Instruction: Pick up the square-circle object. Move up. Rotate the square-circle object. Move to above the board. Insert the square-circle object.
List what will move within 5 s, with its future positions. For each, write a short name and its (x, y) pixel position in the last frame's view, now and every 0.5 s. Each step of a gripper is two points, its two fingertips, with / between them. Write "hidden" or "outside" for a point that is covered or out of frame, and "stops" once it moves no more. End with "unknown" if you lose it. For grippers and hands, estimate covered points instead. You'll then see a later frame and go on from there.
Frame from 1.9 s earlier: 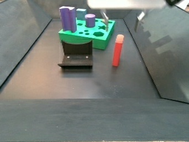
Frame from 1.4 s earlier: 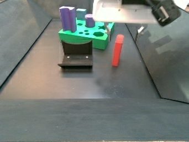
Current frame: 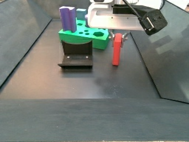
red square-circle peg: (117, 49) (119, 37) (121, 26) (123, 12) (124, 5) (125, 5) (123, 17) (121, 31) (119, 43) (118, 48) (118, 48)
gripper: (112, 46)/(122, 46) (112, 39)/(123, 39) (114, 24)/(125, 25) (117, 6)/(129, 7) outside outside (117, 12)/(128, 12) (115, 28)/(125, 28) (113, 40)/(123, 39) (112, 45)/(122, 45) (106, 38)/(128, 39)

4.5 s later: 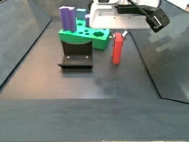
red square-circle peg: (118, 48) (118, 48) (118, 48) (118, 48) (118, 48) (118, 48) (118, 48) (118, 48) (118, 48) (116, 44) (114, 29)
gripper: (112, 45)/(122, 45) (106, 38)/(128, 39) (108, 28)/(131, 29) (109, 27)/(132, 31) (110, 26)/(130, 33) (113, 25)/(127, 34) (116, 24)/(124, 35) (118, 28)/(122, 39) (116, 40)/(120, 51) (115, 41)/(116, 46) (113, 26)/(115, 30)

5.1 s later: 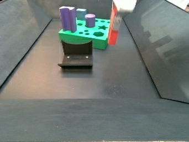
red square-circle peg: (114, 25) (114, 8) (112, 1) hidden hidden hidden hidden hidden (107, 1) (105, 8) (107, 9)
gripper: (113, 23)/(115, 28) (113, 4)/(115, 8) outside outside outside outside outside outside outside (101, 8)/(108, 8) (101, 10)/(108, 11)

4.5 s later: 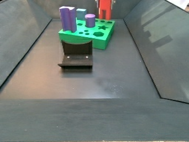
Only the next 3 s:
red square-circle peg: (105, 8) (107, 9) (109, 10) (110, 11) (108, 14) (107, 16) (105, 18)
gripper: (101, 8)/(108, 8) (101, 10)/(108, 11) (107, 11)/(113, 12) (105, 10)/(112, 11) (103, 10)/(109, 11) (105, 13)/(111, 14) (101, 19)/(107, 20)

